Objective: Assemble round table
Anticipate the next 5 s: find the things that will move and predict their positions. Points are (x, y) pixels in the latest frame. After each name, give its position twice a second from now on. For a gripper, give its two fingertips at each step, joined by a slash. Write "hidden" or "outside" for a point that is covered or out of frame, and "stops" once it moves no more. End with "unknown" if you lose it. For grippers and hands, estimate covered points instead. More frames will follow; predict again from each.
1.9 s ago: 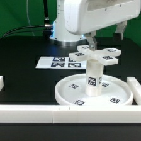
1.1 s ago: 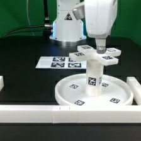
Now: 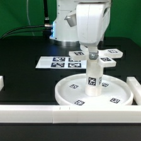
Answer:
gripper: (94, 58)/(99, 49) (92, 57)/(98, 48) (90, 59)/(97, 50) (92, 59)/(100, 50) (92, 60)/(100, 51) (92, 59)/(98, 53) (91, 59)/(100, 53) (88, 58)/(104, 54) (87, 57)/(106, 56) (88, 56)/(105, 57) (91, 55)/(102, 58)

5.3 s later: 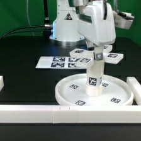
gripper: (93, 55)/(99, 59) (94, 54)/(96, 59) (94, 50)/(99, 56) (93, 47)/(103, 52) (91, 47)/(114, 49) (88, 49)/(115, 48) (88, 51)/(115, 46) (89, 52)/(111, 46) (93, 53)/(105, 46) (94, 55)/(98, 47) (97, 58)/(94, 50)

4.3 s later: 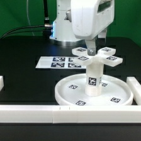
gripper: (93, 54)/(101, 46) (96, 56)/(94, 48) (96, 59)/(94, 51) (96, 62)/(94, 53) (95, 60)/(94, 54) (95, 60)/(94, 54) (93, 60)/(99, 55) (90, 60)/(102, 55) (86, 59)/(104, 57) (86, 58)/(104, 58) (88, 56)/(103, 59)

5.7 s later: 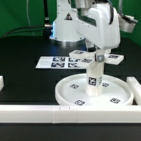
gripper: (92, 55)/(99, 60) (89, 51)/(101, 57) (90, 47)/(105, 52) (85, 48)/(110, 49) (83, 50)/(111, 48) (87, 51)/(111, 46) (93, 52)/(107, 46) (98, 53)/(102, 45) (105, 54)/(97, 47) (105, 57)/(90, 49) (104, 59)/(90, 51)

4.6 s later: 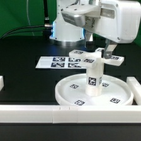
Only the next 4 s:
gripper: (105, 57)/(90, 49) (104, 60)/(90, 52) (102, 63)/(90, 54) (100, 61)/(92, 55) (97, 61)/(94, 55) (92, 60)/(100, 55) (89, 59)/(103, 56) (87, 58)/(105, 57) (87, 57)/(105, 58)

